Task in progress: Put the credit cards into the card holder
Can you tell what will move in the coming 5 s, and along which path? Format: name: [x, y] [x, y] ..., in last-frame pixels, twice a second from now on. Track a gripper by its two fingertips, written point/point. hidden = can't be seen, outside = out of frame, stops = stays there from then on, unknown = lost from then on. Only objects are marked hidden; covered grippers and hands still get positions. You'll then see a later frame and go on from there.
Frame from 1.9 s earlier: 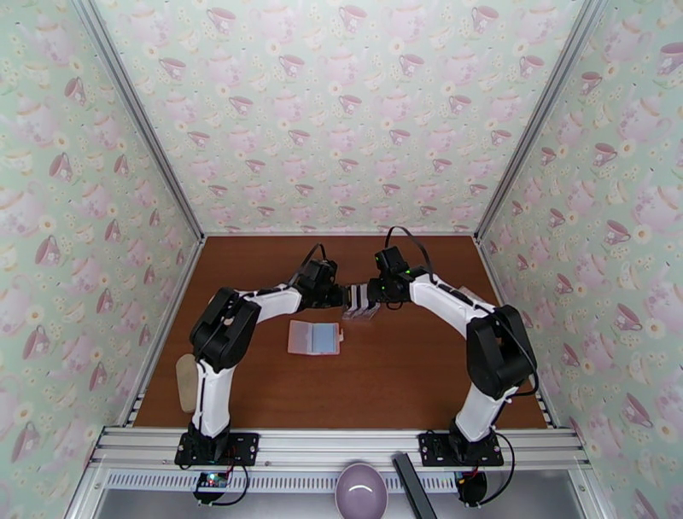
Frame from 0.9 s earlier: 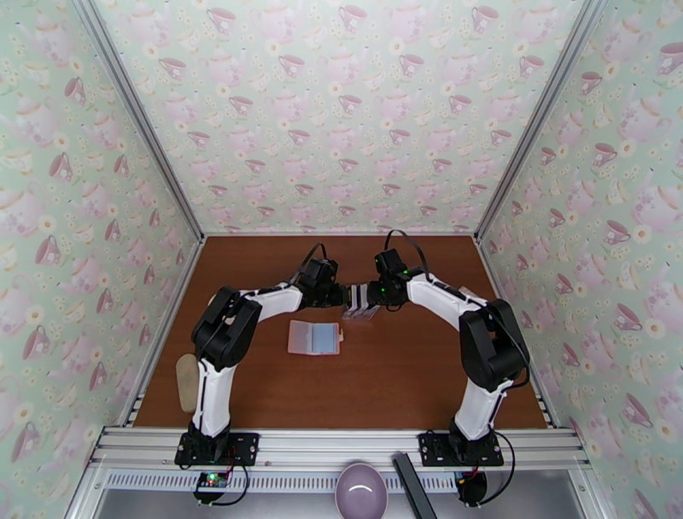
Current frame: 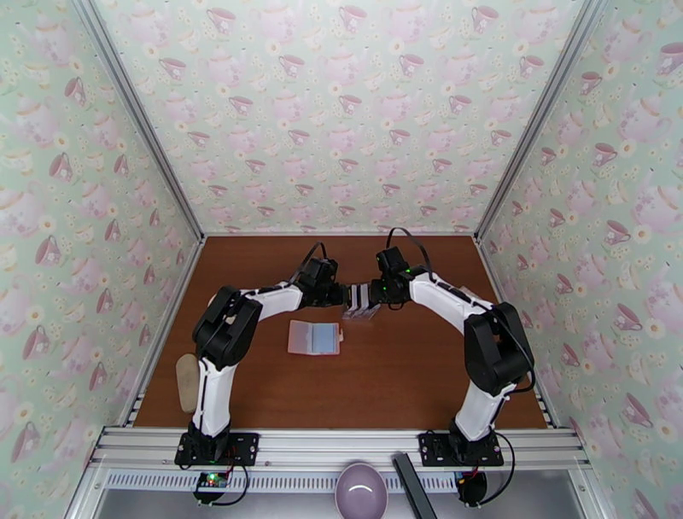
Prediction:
black credit card: [370, 294] [371, 292] [370, 289] [364, 290] [339, 306] [329, 317] [324, 326] [319, 333] [317, 332] [317, 336] [319, 339]
left gripper: [350, 301]/[350, 295] [350, 301]/[350, 295] [348, 299]/[348, 292] [342, 299]/[342, 291] [321, 309]/[321, 301] [311, 319]/[311, 312] [304, 329]/[304, 323] [298, 338]/[298, 332] stops
right gripper: [369, 295]/[372, 295] [370, 293]/[372, 293] [369, 288]/[372, 288] [364, 289]/[367, 288] [343, 307]/[343, 303] [333, 319]/[333, 314] [327, 329]/[327, 325] [322, 337]/[322, 333] [320, 336]/[320, 332] [320, 340]/[320, 336] [322, 344]/[322, 340]

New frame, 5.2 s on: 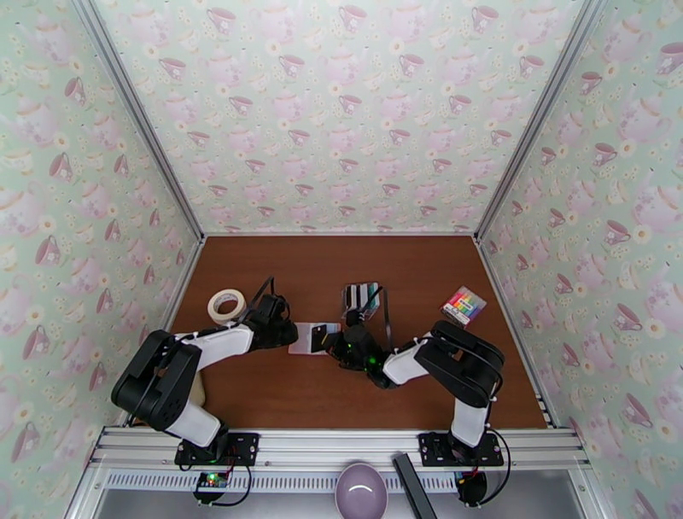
right gripper: [322, 344]/[322, 340] [321, 342]/[321, 338] [318, 343]/[318, 338] [312, 341]/[312, 337] stops

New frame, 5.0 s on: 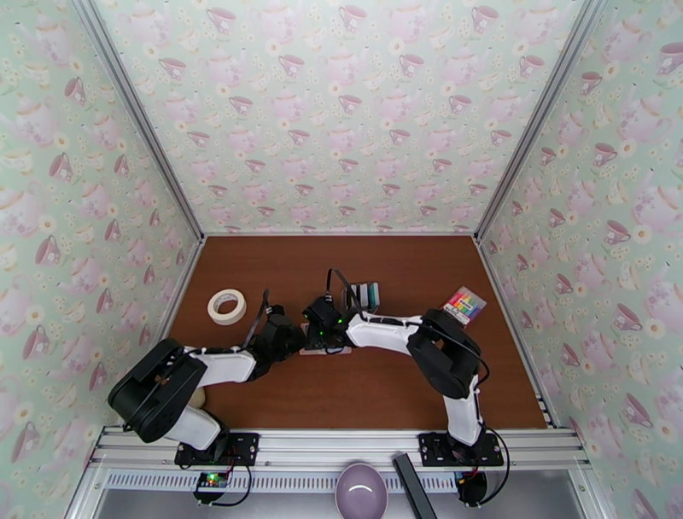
left gripper: [305, 343]/[305, 337] [302, 347]/[301, 341] [314, 349]/[312, 342] [319, 349]/[317, 342] [320, 349]/[318, 342] [322, 348]/[320, 341] stops
right gripper: [308, 340]/[308, 334] [308, 334]/[308, 328] [328, 328]/[328, 323] [329, 330]/[329, 325] [328, 329]/[328, 324] [323, 328]/[323, 323] [321, 327]/[321, 320] [321, 326]/[321, 319] [325, 326]/[325, 320] [329, 327]/[329, 320] [321, 323]/[321, 316]

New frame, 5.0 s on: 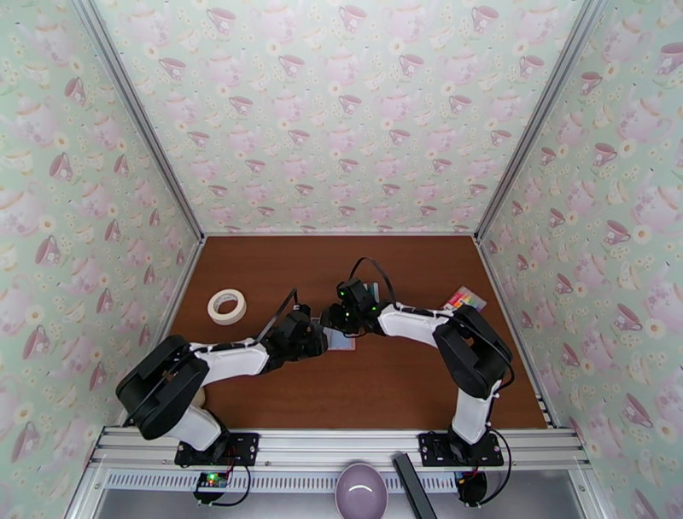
left gripper: [327, 346]/[324, 339] [321, 347]/[319, 339] [323, 346]/[321, 338] [324, 345]/[322, 337] [326, 339]/[324, 330] [337, 313]/[335, 304] [345, 306]/[344, 299] [350, 302]/[350, 295] stops
right gripper: [321, 323]/[321, 316] [313, 320]/[313, 314] [313, 321]/[313, 314] [314, 321]/[314, 315] [315, 310]/[316, 304] [339, 292]/[340, 284] [359, 292]/[360, 285] [370, 294]/[372, 289] [368, 297]/[371, 295] stops

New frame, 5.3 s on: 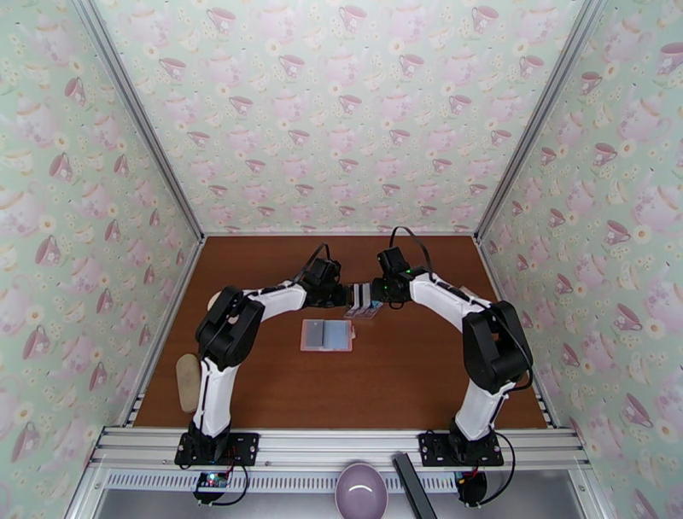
teal credit card: [375, 295] [375, 293] [375, 289] [375, 286] [363, 294] [338, 315] [331, 322] [331, 327] [332, 330] stops
left gripper: [353, 301]/[353, 295] [353, 301]/[353, 295] [352, 301]/[352, 295] [351, 301]/[351, 295] [341, 286]/[339, 278] [317, 322]/[317, 315] [311, 331]/[311, 324] stops
right gripper: [371, 294]/[375, 294] [372, 292]/[375, 292] [373, 288]/[376, 288] [375, 285]/[377, 285] [367, 297]/[368, 293] [344, 320]/[345, 316] [337, 328]/[337, 324] [335, 333]/[335, 328] [336, 335]/[337, 331] [332, 339]/[333, 334] [330, 340]/[331, 335]

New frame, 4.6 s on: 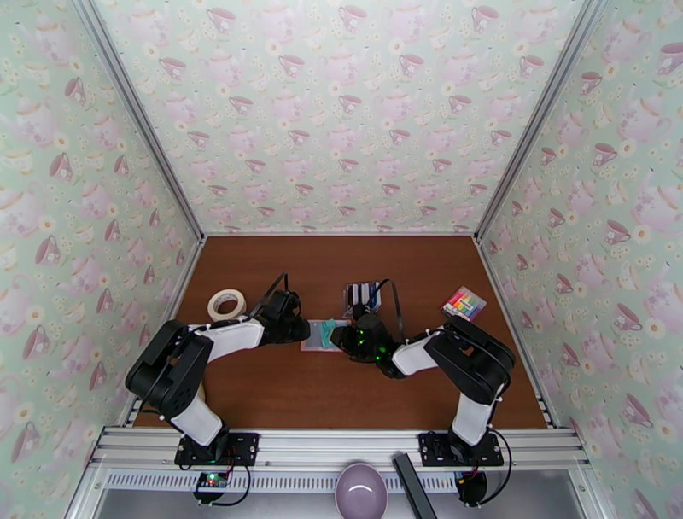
pink card holder: [327, 335] [328, 336] [329, 336] [329, 336] [328, 337] [333, 337] [338, 338] [343, 339] stops
black credit card: [315, 333] [316, 334] [317, 335] [317, 335] [315, 335] [321, 336] [326, 337] [330, 337] stops
teal credit card: [329, 333] [330, 334] [331, 334] [331, 333] [329, 334] [334, 335] [339, 335] [342, 335] stops
left gripper: [309, 334]/[309, 329] [310, 334]/[310, 329] [310, 334]/[310, 329] [311, 334]/[311, 329] [311, 334]/[311, 329] [312, 333]/[312, 328] [315, 332]/[315, 327] [324, 333]/[324, 328] stops
right gripper: [331, 340]/[332, 335] [330, 340]/[330, 335] [329, 340]/[329, 335] [329, 339]/[329, 334] [325, 339]/[325, 335] [327, 340]/[327, 335] [327, 340]/[327, 335] [327, 340]/[327, 336] [334, 340]/[335, 336] [342, 339]/[343, 335] [347, 337]/[348, 333]

